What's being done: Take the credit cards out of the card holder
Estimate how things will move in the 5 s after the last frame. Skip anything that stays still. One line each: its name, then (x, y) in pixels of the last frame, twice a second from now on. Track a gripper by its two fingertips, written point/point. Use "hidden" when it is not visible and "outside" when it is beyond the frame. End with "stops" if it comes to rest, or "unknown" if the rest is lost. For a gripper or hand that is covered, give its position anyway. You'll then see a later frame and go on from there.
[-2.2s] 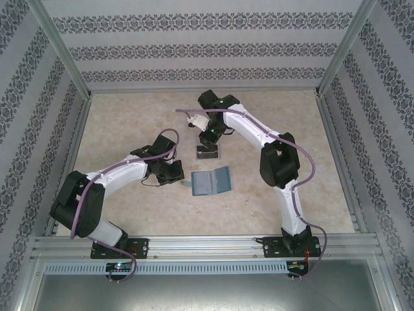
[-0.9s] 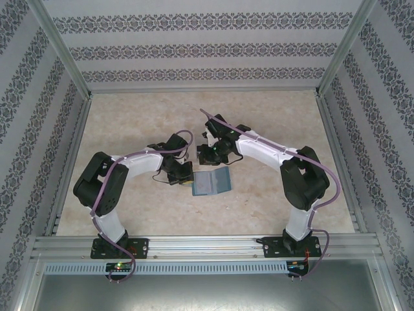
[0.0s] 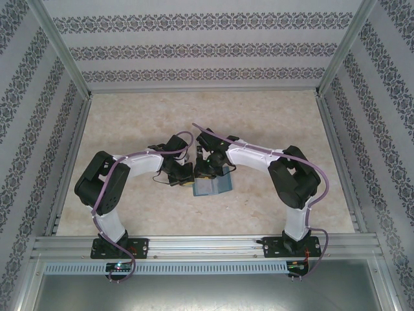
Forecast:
robot's left gripper: (193, 183)/(193, 183) (193, 183)/(193, 183) (193, 183)/(193, 183) (193, 183)/(193, 183) (193, 183)/(193, 183) (193, 183)/(193, 183) (193, 182)/(193, 182) (194, 182)/(194, 182) (194, 180)/(194, 180) (198, 178)/(198, 178) (202, 180)/(202, 180)
robot's right gripper: (197, 177)/(202, 178) (200, 181)/(206, 182) (202, 181)/(211, 181) (205, 181)/(216, 181) (207, 182)/(217, 181) (212, 180)/(214, 180) (216, 180)/(220, 180) (221, 182)/(225, 182) (225, 182)/(231, 181) (227, 178)/(234, 178) (217, 178)/(222, 179)

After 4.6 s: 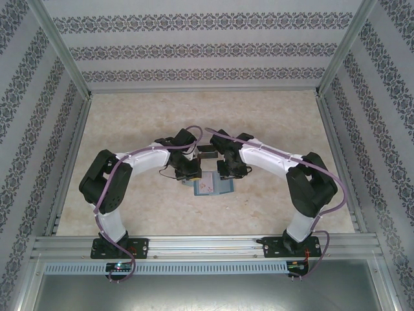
robot's right gripper: (226, 178)/(232, 177) (215, 178)/(219, 179) (208, 177)/(212, 178) (208, 180)/(212, 181) (209, 180)/(213, 181) (211, 180)/(215, 181) (212, 180)/(216, 181) stops

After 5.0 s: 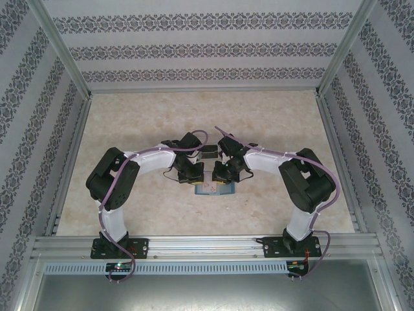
pink floral card: (210, 182) (210, 182) (210, 182) (210, 182) (211, 182) (211, 182) (215, 181) (219, 181) stops
robot's right gripper: (214, 181)/(216, 182) (219, 181)/(220, 181) (217, 178)/(220, 179) (213, 180)/(217, 181) (213, 179)/(218, 181) (214, 180)/(216, 181) (217, 179)/(218, 179) (224, 178)/(225, 178) (226, 176)/(227, 177) (225, 176)/(226, 176) (221, 178)/(224, 178)

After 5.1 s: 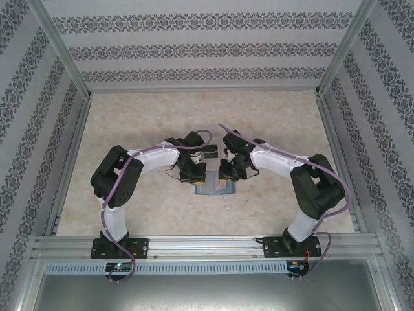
pink floral card: (220, 180) (222, 179) (222, 172) (220, 160) (219, 148) (215, 145) (211, 142) (208, 140) stops
robot's left gripper: (202, 183)/(202, 183) (202, 183)/(202, 183) (202, 183)/(202, 183) (198, 183)/(198, 183) (189, 180)/(189, 180) (181, 184)/(181, 184) (179, 184)/(179, 184) (177, 185)/(177, 185) stops
robot's right gripper: (221, 179)/(225, 179) (222, 179)/(224, 179) (223, 174)/(224, 174) (221, 161)/(222, 161) (219, 147)/(219, 146) (216, 138)/(216, 138) (214, 134)/(214, 133) (211, 141)/(211, 141) (211, 144)/(211, 141) (211, 138)/(211, 135) (209, 135)/(209, 131)

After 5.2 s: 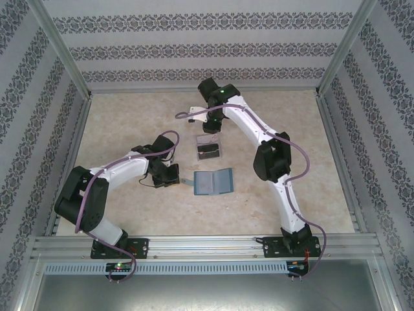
robot's left gripper: (177, 183)/(177, 183) (183, 177)/(183, 177) (189, 173)/(189, 173) (195, 174)/(195, 174) (191, 181)/(191, 181) (190, 182)/(190, 182) (190, 182)/(190, 182) (190, 182)/(190, 182) (190, 182)/(190, 182) (199, 181)/(199, 181) (201, 183)/(201, 183)
robot's right gripper: (209, 130)/(210, 127) (212, 136)/(214, 134) (208, 157)/(209, 157) (202, 172)/(205, 172) (199, 181)/(202, 182) (199, 182)/(206, 183) (201, 182)/(211, 182) (206, 182)/(218, 181) (215, 180)/(216, 179) (216, 179)/(219, 179) (224, 182)/(230, 181)

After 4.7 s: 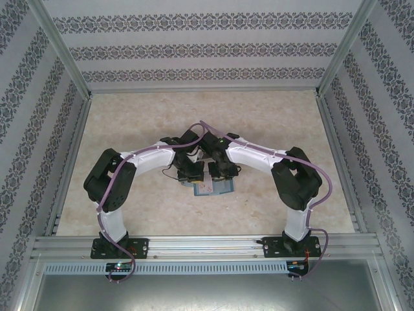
robot's right gripper: (220, 180)/(223, 179) (226, 182)/(233, 181) (224, 180)/(228, 179) (209, 179)/(212, 179) stops

